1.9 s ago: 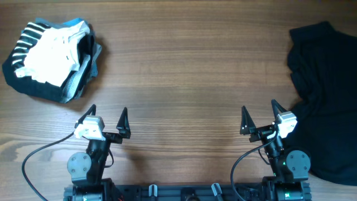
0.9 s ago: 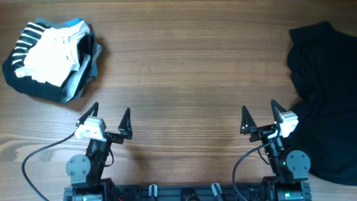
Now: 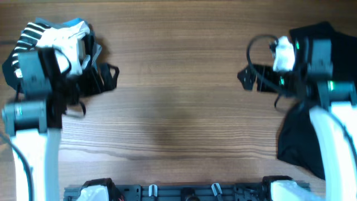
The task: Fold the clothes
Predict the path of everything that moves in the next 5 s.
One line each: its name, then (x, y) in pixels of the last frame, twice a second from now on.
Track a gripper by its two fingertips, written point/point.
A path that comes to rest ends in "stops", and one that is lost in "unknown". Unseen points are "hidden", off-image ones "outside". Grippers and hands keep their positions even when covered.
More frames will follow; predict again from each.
black polo shirt: (326, 105) (326, 105) (326, 105) (313, 102) (290, 99) (249, 100) (247, 100) (229, 96) (206, 91) (201, 88) (201, 86)
robot's left gripper: (88, 76)/(117, 70) (93, 70)/(120, 63) (93, 71)/(120, 65) (93, 71)/(120, 65) (90, 70)/(118, 63) (99, 51)/(118, 50) (179, 64)/(179, 64) (170, 70)/(170, 70) (119, 75)/(119, 75) (111, 66)/(118, 64) (123, 67)/(130, 65)
robot's right gripper: (238, 76)/(265, 78) (295, 61)/(312, 74) (294, 65)/(307, 74) (287, 71)/(287, 71) (176, 93)/(181, 92) (191, 68)/(205, 65) (256, 64)/(272, 72) (258, 64)/(277, 75) (260, 76)/(275, 86) (295, 81)/(308, 95) (290, 85)/(299, 94)

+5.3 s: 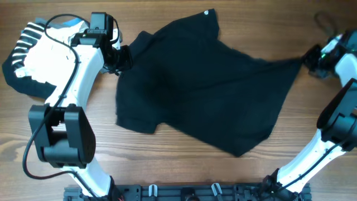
black polo shirt: (201, 84) (215, 78) (215, 78) (221, 80) (227, 82) stops
robot's left gripper: (123, 66)/(130, 64) (124, 66)/(132, 65) (116, 59)/(131, 57) (113, 61)/(131, 58) (115, 62)/(130, 60) (123, 66)/(129, 65) (121, 64)/(131, 63) (119, 64)/(133, 63) stops
robot's right gripper: (304, 57)/(304, 57) (313, 37)/(323, 53) (271, 103)/(286, 118) (283, 130)/(283, 131) (317, 114)/(326, 130) (291, 129)/(294, 133) (303, 126)/(309, 136) (290, 130)/(297, 136) (312, 143)/(316, 149) (301, 118)/(307, 126) (300, 119)/(315, 132)

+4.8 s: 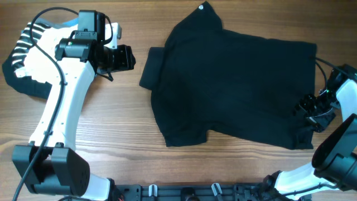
black polo shirt: (229, 83) (229, 83) (230, 84) (231, 84) (225, 84) (205, 84) (194, 83) stops
robot's left gripper: (118, 63)/(134, 61) (117, 63)/(135, 61) (117, 63)/(135, 61) (121, 63)/(136, 61) (168, 80)/(168, 80) (123, 73)/(123, 73) (126, 79)/(132, 78) (123, 69)/(131, 68) (137, 71)/(146, 70) (143, 71)/(153, 70) (143, 71)/(152, 71)
robot's right gripper: (295, 114)/(309, 127) (296, 121)/(310, 134) (312, 143)/(312, 143) (311, 114)/(319, 132) (279, 94)/(290, 106) (271, 93)/(287, 106) (269, 97)/(279, 106) (278, 77)/(292, 87) (270, 79)/(275, 82) (307, 62)/(313, 67) (265, 81)/(281, 88)

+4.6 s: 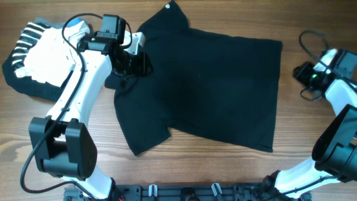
black polo shirt: (194, 83) (194, 83) (210, 82) (224, 82) stops
robot's left gripper: (143, 71)/(153, 70) (143, 72)/(152, 71) (142, 71)/(153, 71) (142, 62)/(143, 62) (152, 72)/(152, 72) (123, 75)/(125, 75) (121, 77)/(126, 76) (144, 95)/(150, 96) (144, 126)/(155, 125) (156, 130)/(161, 130) (153, 128)/(153, 128)
robot's right gripper: (291, 71)/(299, 77) (269, 83)/(278, 87) (287, 75)/(287, 75) (297, 52)/(313, 63) (271, 70)/(287, 81) (262, 106)/(277, 116) (290, 115)/(301, 136) (298, 141)/(302, 153) (304, 137)/(306, 145) (304, 136)/(306, 144) (296, 142)/(296, 142)

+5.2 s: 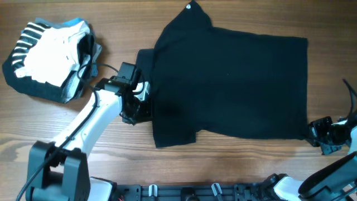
black polo shirt: (223, 81) (223, 80) (223, 80) (224, 79) (226, 74) (227, 68) (228, 66) (228, 65) (223, 67) (214, 70) (204, 73)
robot's left gripper: (152, 119)/(152, 119) (143, 120)/(161, 118) (154, 136)/(166, 136) (162, 129)/(162, 129) (166, 96)/(166, 96) (167, 67)/(167, 67) (165, 63)/(165, 63) (154, 63)/(170, 65) (139, 90)/(156, 90) (129, 100)/(129, 100) (115, 105)/(129, 103)
robot's right gripper: (304, 136)/(305, 137) (304, 124)/(304, 125) (304, 124)/(304, 124) (301, 130)/(301, 130) (316, 124)/(316, 124) (313, 109)/(314, 109) (310, 94)/(311, 95) (304, 78)/(314, 95) (285, 100)/(297, 119) (285, 98)/(293, 110) (272, 93)/(282, 105)

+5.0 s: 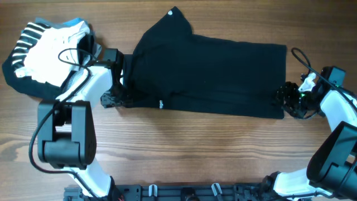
robot's left gripper: (115, 105)/(129, 103) (102, 87)/(126, 83) (102, 87)/(127, 83) (102, 87)/(127, 83) (130, 90)/(147, 91) (159, 96)/(169, 101) (163, 92)/(169, 95) (167, 79)/(167, 79) (156, 75)/(169, 80) (134, 78)/(145, 81) (144, 82)/(144, 82)
robot's right gripper: (272, 93)/(282, 105) (272, 100)/(275, 103) (270, 90)/(271, 91) (276, 81)/(278, 85) (271, 86)/(279, 97) (272, 86)/(282, 97) stops

